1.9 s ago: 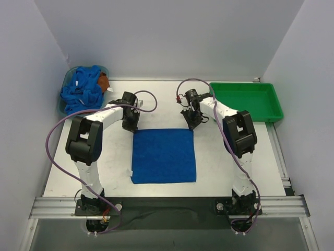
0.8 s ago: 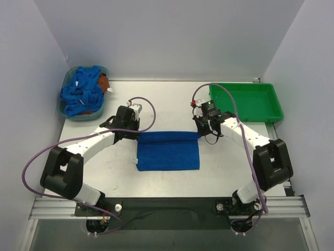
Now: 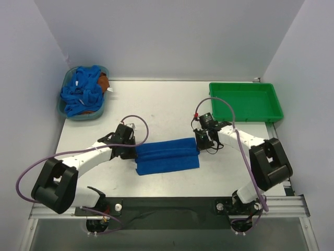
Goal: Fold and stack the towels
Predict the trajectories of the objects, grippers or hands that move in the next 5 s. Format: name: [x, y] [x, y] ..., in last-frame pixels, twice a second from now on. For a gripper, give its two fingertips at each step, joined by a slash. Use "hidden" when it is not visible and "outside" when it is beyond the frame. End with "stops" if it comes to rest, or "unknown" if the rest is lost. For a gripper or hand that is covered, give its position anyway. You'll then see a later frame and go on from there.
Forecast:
blue towel: [168, 156] [169, 143] [169, 141] [168, 144] [168, 145] [168, 146] [168, 146] [169, 146] stops
robot's left gripper: [136, 157]/[136, 157] [140, 142]/[140, 142] [138, 134]/[138, 134] [136, 140]/[136, 140] [135, 149]/[138, 149] [131, 140]/[143, 139] [140, 144]/[150, 143] [148, 170]/[158, 170] [139, 150]/[149, 147] [140, 162]/[144, 160] [146, 155]/[153, 152]
robot's right gripper: [197, 149]/[197, 149] [198, 139]/[198, 139] [199, 131]/[199, 131] [198, 135]/[198, 135] [197, 141]/[199, 141] [190, 129]/[195, 128] [186, 137]/[188, 137] [193, 148]/[194, 148] [189, 140]/[190, 139] [196, 151]/[197, 152] [175, 146]/[180, 147]

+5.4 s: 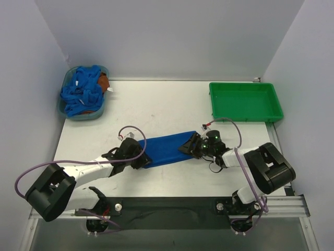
blue towel: [169, 150] [163, 149] [159, 147] [155, 146] [155, 146] [155, 146] [155, 146] [157, 146] [158, 147] stops
robot's left gripper: [148, 163]/[151, 160] [136, 156]/[140, 153] [129, 149]/[133, 146] [138, 143]/[152, 141] [157, 154]/[170, 157] [172, 158]/[181, 163] [178, 159]/[182, 161] [186, 159]/[186, 159] [182, 157]/[193, 163] [182, 159]/[191, 165] [185, 160]/[186, 160]
robot's right gripper: [181, 151]/[184, 153] [183, 132]/[187, 135] [185, 133]/[188, 135] [196, 125]/[208, 128] [201, 144]/[214, 145] [196, 155]/[208, 157] [198, 156]/[210, 158] [199, 155]/[210, 158] [199, 154]/[210, 157] [204, 152]/[214, 157] [203, 151]/[213, 157]

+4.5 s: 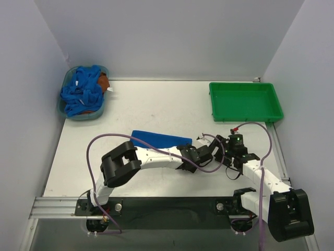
blue towel: [160, 146] [161, 146] [160, 147] [161, 147] [163, 147] [179, 134] [200, 111] [216, 103] [223, 103] [231, 104] [236, 104]
robot's left gripper: [182, 159]/[191, 165] [185, 160]/[186, 160] [183, 155]/[184, 155] [185, 153]/[186, 153] [184, 149]/[192, 153] [140, 120]/[157, 119] [111, 137]/[128, 134] [112, 142]/[129, 140] stops
robot's right gripper: [204, 152]/[214, 157] [203, 150]/[213, 157] [188, 144]/[197, 153] [177, 142]/[183, 150] [182, 150]/[182, 150] [192, 124]/[192, 124] [212, 97]/[212, 97] [233, 98]/[233, 98] [240, 99]/[241, 99] [250, 98]/[251, 98] [253, 98]/[254, 98]

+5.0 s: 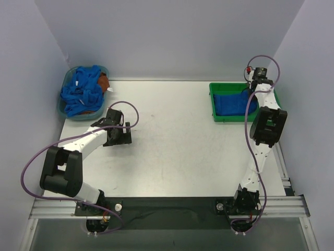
robot's right gripper: [254, 98]/[254, 98] [253, 98]/[265, 96] [252, 95]/[262, 96] [247, 95]/[257, 99] [247, 98]/[256, 106] [246, 99]/[255, 107] [238, 93]/[246, 101] [244, 95]/[252, 104] [247, 97]/[255, 106] [250, 99]/[259, 109] [251, 96]/[260, 106]

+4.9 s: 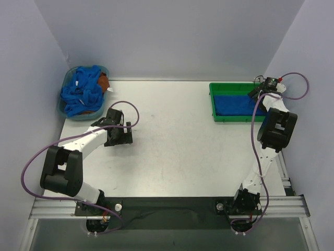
blue towel: [83, 90] [83, 90] [83, 90] [83, 90] [95, 77] [122, 103] [149, 129] [177, 156] [178, 157] [177, 157] [174, 155]
robot's left gripper: [114, 145]/[131, 142] [113, 132]/[130, 129] [78, 96]/[91, 86] [86, 97]/[86, 97] [102, 52]/[102, 52] [149, 79]/[150, 79] [150, 170]/[162, 175] [163, 133]/[177, 136] [167, 135]/[178, 137] [173, 136]/[173, 136] [153, 123]/[153, 123]
robot's right gripper: [252, 97]/[261, 107] [243, 79]/[256, 87] [206, 115]/[221, 118] [200, 127]/[214, 129] [204, 125]/[218, 126] [209, 128]/[225, 128] [207, 139]/[221, 139] [211, 143]/[220, 145] [208, 139]/[216, 142] [208, 138]/[208, 138] [208, 112]/[209, 112]

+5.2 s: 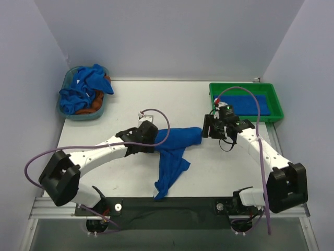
blue towel: [172, 154] [171, 154] [171, 154] [171, 154] [171, 154] [171, 151] [168, 128] [171, 97] [176, 108] [172, 128] [168, 129]
robot's left gripper: [140, 145]/[152, 147] [128, 138]/[143, 136] [139, 131]/[152, 131] [140, 133]/[151, 134] [145, 133]/[150, 133] [147, 132]/[147, 132] [140, 91]/[140, 91] [131, 54]/[131, 54] [120, 81]/[120, 81] [129, 72]/[129, 72] [139, 82]/[139, 82]
robot's right gripper: [201, 134]/[210, 134] [201, 133]/[209, 133] [199, 131]/[206, 131] [196, 136]/[203, 136] [197, 136]/[199, 136] [198, 134]/[198, 134] [202, 91]/[202, 91] [217, 56]/[217, 56] [237, 78]/[237, 78] [220, 68]/[220, 68] [201, 75]/[201, 75]

